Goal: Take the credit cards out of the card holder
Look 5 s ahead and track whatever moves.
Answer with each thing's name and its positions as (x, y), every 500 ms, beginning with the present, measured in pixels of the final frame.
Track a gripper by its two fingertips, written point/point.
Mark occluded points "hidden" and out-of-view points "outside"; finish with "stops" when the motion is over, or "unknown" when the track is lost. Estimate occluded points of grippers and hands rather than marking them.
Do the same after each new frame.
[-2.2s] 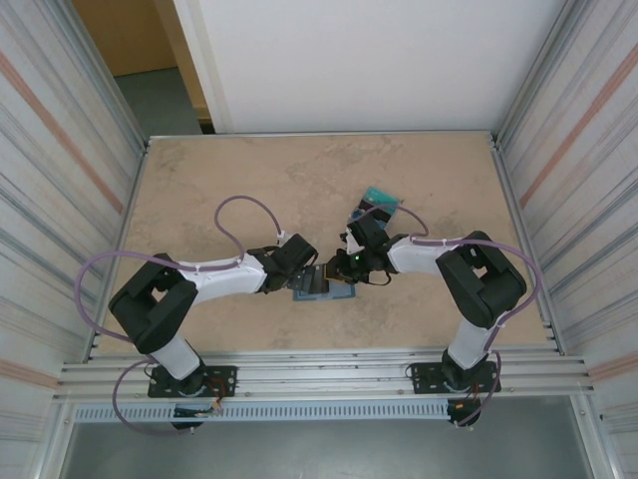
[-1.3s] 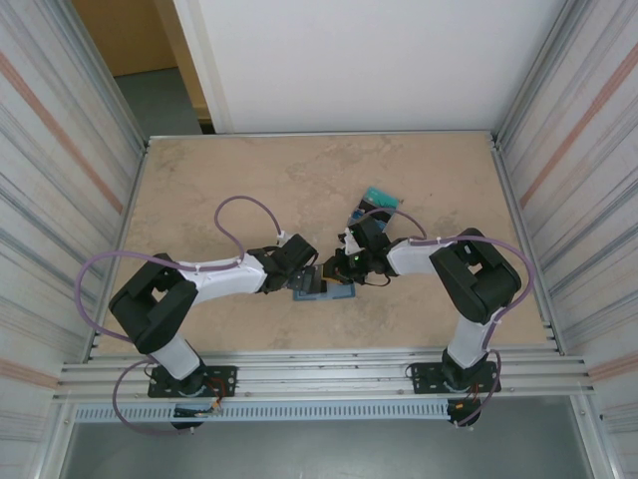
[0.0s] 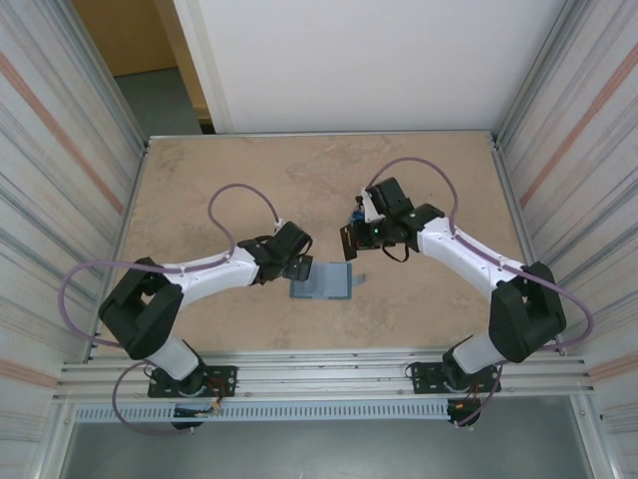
black credit card: (348, 242) (365, 214) (378, 198) (375, 203) (375, 207) (375, 209) (375, 210) hidden (375, 211) stops
robot's left gripper: (268, 253)/(302, 260) (265, 260)/(300, 267) (260, 264)/(295, 269) (258, 264)/(293, 270) (255, 264)/(290, 269) (255, 264)/(290, 269) (249, 263)/(285, 265) (231, 263)/(267, 259) (218, 272)/(254, 263) (205, 278)/(238, 265) (204, 279)/(237, 265)
robot's right gripper: (351, 239)/(351, 239) (366, 210)/(367, 209) (378, 190)/(378, 189) (373, 195)/(374, 195) (373, 203)/(373, 203) (371, 209)/(376, 204) (366, 203)/(379, 194) (343, 237)/(364, 230) (315, 265)/(341, 257) (296, 287)/(317, 279) (291, 287)/(313, 279)

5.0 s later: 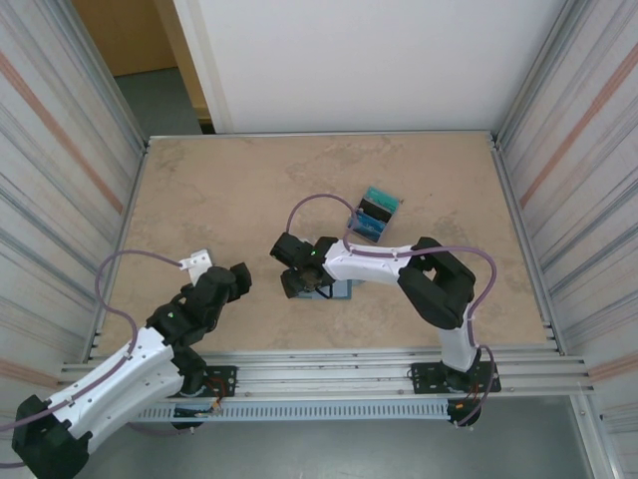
robot's left gripper: (204, 279)/(237, 265) (205, 279)/(238, 265) (206, 280)/(240, 266) (210, 281)/(244, 269) (220, 276)/(255, 267) (231, 270)/(266, 264) (259, 263)/(295, 266) (261, 267)/(296, 272) (260, 273)/(295, 279) stops
robot's right gripper: (291, 287)/(313, 279) (292, 288)/(313, 281) (299, 286)/(313, 281) (304, 285)/(313, 283) (305, 285)/(314, 282) (317, 280)/(326, 277) (332, 279)/(341, 277) (342, 277)/(351, 275) (336, 271)/(340, 271) (321, 280)/(325, 281) (317, 281)/(321, 281)

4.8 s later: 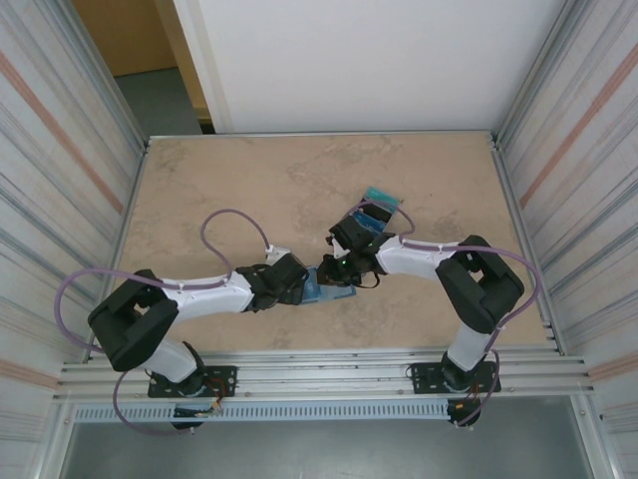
robot's left gripper: (260, 277)/(295, 282) (262, 276)/(296, 282) (261, 276)/(296, 282) (261, 276)/(295, 282) (261, 275)/(295, 281) (260, 274)/(294, 281) (260, 274)/(294, 280) (260, 274)/(294, 280) (267, 264)/(301, 272) (271, 263)/(304, 274) (272, 264)/(305, 274)

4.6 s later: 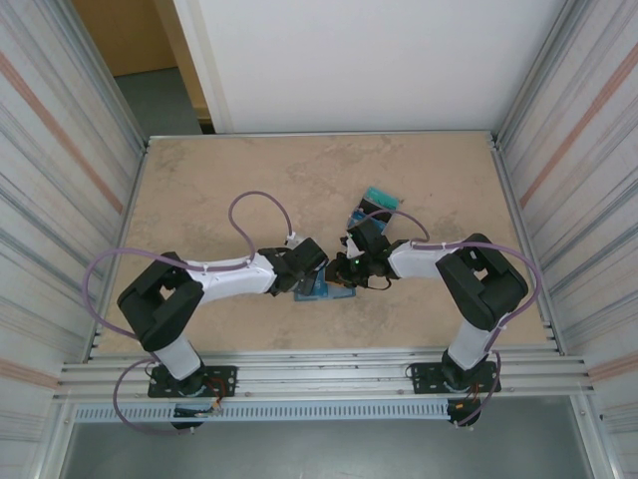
blue credit card: (318, 282) (318, 282) (317, 282) (317, 281) (317, 281) (320, 279) (327, 277) (332, 272) (341, 239) (357, 210) (363, 203)
robot's left gripper: (271, 263)/(304, 274) (272, 264)/(305, 274) (271, 264)/(304, 274) (271, 265)/(304, 274) (271, 265)/(304, 274) (270, 263)/(303, 272) (267, 260)/(300, 269) (268, 263)/(301, 273) (264, 261)/(298, 269) (255, 265)/(290, 272) (251, 265)/(287, 271)
robot's right gripper: (324, 279)/(328, 281) (319, 277)/(324, 279) (318, 276)/(321, 278) (317, 276)/(320, 277) (317, 276)/(317, 276) (323, 274)/(323, 274) (330, 272)/(330, 273) (334, 268)/(335, 268) (342, 237)/(342, 237) (360, 209)/(360, 208) (366, 200)/(367, 200)

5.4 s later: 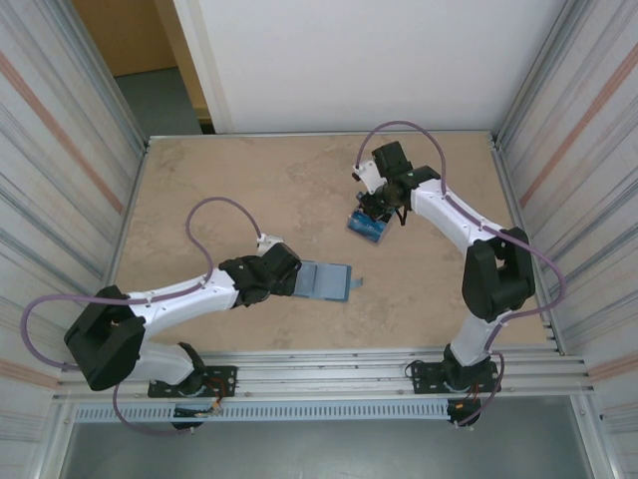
blue credit card: (366, 207) (367, 214) (366, 216) (366, 219) (366, 222) (366, 222) hidden hidden (366, 222) stops
robot's left gripper: (251, 265)/(286, 271) (250, 265)/(285, 270) (248, 264)/(284, 269) (248, 264)/(284, 269) (248, 264)/(283, 268) (232, 264)/(268, 261) (215, 276)/(249, 265) (213, 281)/(247, 269) stops
robot's right gripper: (368, 203)/(368, 203) (369, 210)/(370, 210) (366, 214)/(366, 214) (366, 219)/(369, 217) (364, 220)/(369, 216) (352, 216)/(365, 212) (306, 263)/(325, 257) (289, 277)/(309, 270) (289, 282)/(309, 275) (289, 285)/(309, 278) (291, 287)/(305, 281)

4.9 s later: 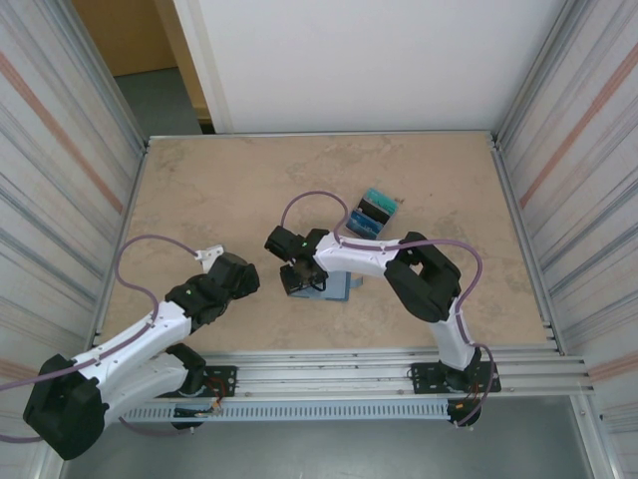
blue card holder: (319, 280) (319, 283) (322, 283) (330, 278) (336, 276) stops
robot's left gripper: (213, 281)/(247, 269) (212, 276)/(245, 263) (212, 276)/(245, 263) (213, 276)/(247, 265) (218, 272)/(252, 262) (231, 266)/(267, 261) (251, 261)/(287, 262) (269, 265)/(303, 269) (274, 267)/(307, 273) stops
robot's right gripper: (290, 286)/(306, 280) (292, 292)/(306, 286) (298, 290)/(307, 286) (305, 283)/(316, 278) (315, 279)/(329, 274) (326, 272)/(338, 268) (347, 268)/(357, 266) (357, 273)/(364, 272) (350, 263)/(355, 263) (334, 268)/(336, 268) (329, 271)/(333, 271)

